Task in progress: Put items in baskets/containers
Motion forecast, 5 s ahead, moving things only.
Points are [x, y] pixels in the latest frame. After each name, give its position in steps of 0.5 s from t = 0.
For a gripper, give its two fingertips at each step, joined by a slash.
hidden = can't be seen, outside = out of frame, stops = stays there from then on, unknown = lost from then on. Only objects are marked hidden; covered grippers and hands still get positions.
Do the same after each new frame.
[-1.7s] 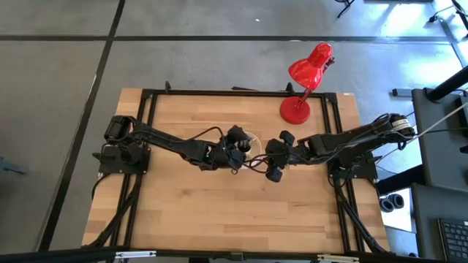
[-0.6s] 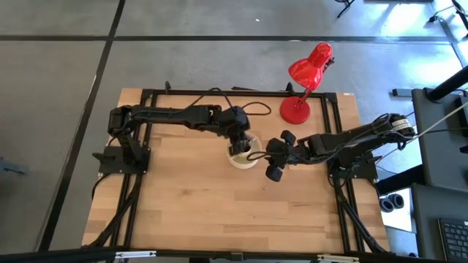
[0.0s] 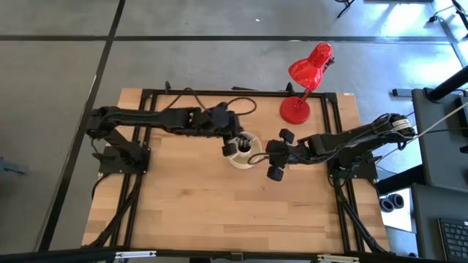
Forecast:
robot's left gripper: [243, 129]/[243, 130] [226, 133]/[226, 133] [206, 130]/[206, 130] [204, 133]/[204, 133] [195, 133]/[195, 133] [182, 132]/[182, 132] [182, 135]/[182, 135] [183, 139]/[183, 139] [184, 145]/[184, 145] stops
robot's right gripper: [265, 157]/[267, 151] [257, 179]/[255, 173] [275, 162]/[274, 159] [292, 149]/[292, 149] [297, 151]/[297, 151] [299, 154]/[299, 153] [296, 152]/[296, 151] [293, 152]/[293, 152] stops

